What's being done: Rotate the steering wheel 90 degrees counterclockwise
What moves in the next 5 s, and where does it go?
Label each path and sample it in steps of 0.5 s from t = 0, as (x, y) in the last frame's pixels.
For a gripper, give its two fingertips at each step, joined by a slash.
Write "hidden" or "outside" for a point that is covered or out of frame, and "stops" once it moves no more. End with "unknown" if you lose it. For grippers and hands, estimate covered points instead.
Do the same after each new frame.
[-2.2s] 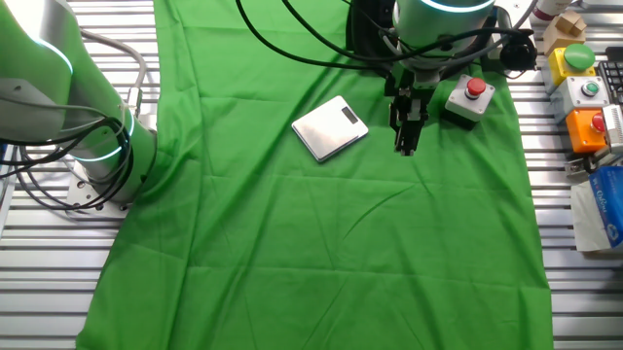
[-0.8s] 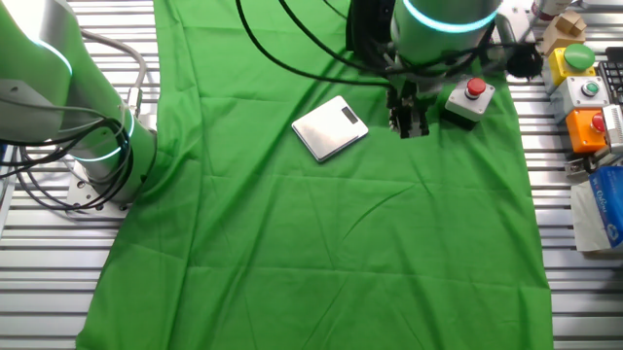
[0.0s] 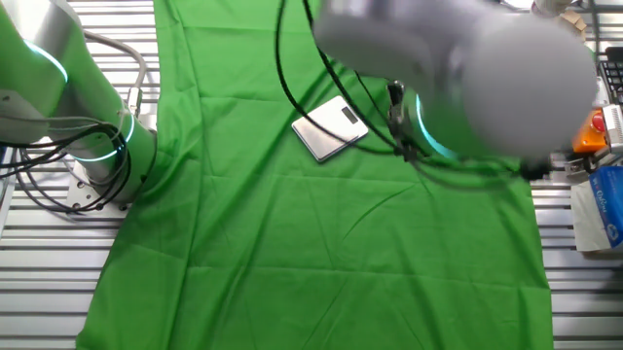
gripper: (396, 124)/(396, 124) (396, 123)/(396, 123) (395, 123)/(395, 123) (396, 123)/(396, 123) (402, 105)/(402, 105) (411, 64)/(411, 64) (406, 40)/(406, 40) (402, 38)/(402, 38) (401, 39)/(401, 39) (401, 39)/(401, 39) (398, 30)/(398, 30)

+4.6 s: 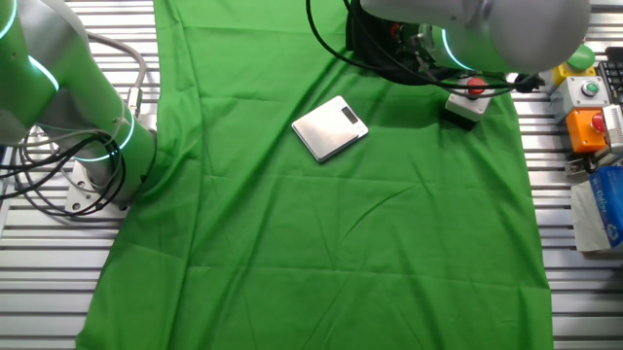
gripper: (401, 39)/(401, 39) (394, 24)/(394, 24) (382, 8)/(382, 8) outside outside outside outside (379, 0)/(379, 0) (381, 12)/(381, 12) stops

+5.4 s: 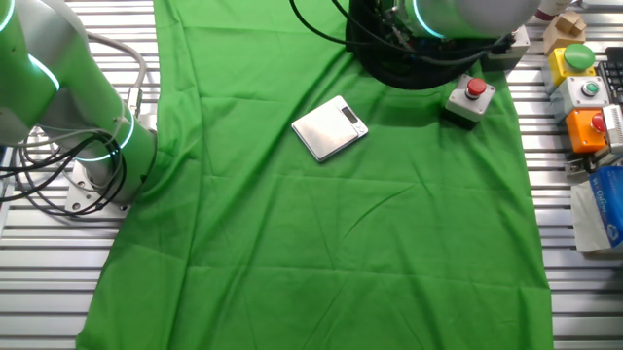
gripper: (381, 12)/(381, 12) (381, 12)/(381, 12) (380, 12)/(380, 12) (380, 12)/(380, 12) (383, 11)/(383, 11) (397, 3)/(397, 3) outside outside outside stops

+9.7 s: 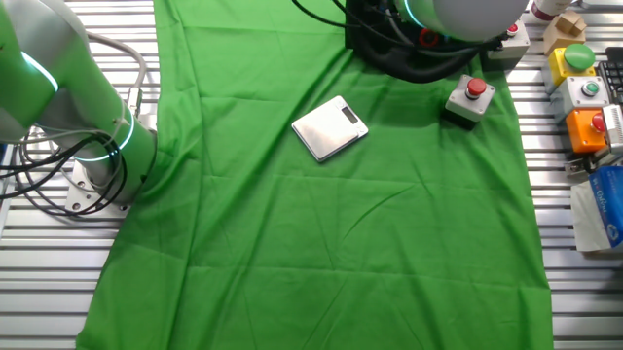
gripper: outside outside outside (385, 5)/(385, 5) (387, 13)/(387, 13) (386, 11)/(386, 11) (383, 7)/(383, 7) outside outside outside outside

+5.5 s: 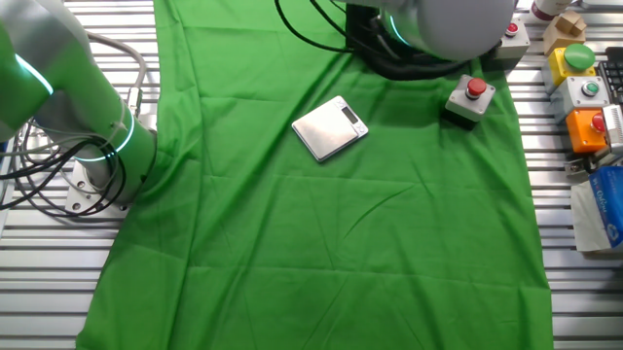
gripper: (377, 3)/(377, 3) (374, 2)/(374, 2) outside outside (405, 17)/(405, 17) (408, 28)/(408, 28) (406, 41)/(406, 41) (405, 42)/(405, 42) (405, 42)/(405, 42) (405, 42)/(405, 42) (407, 64)/(407, 64)

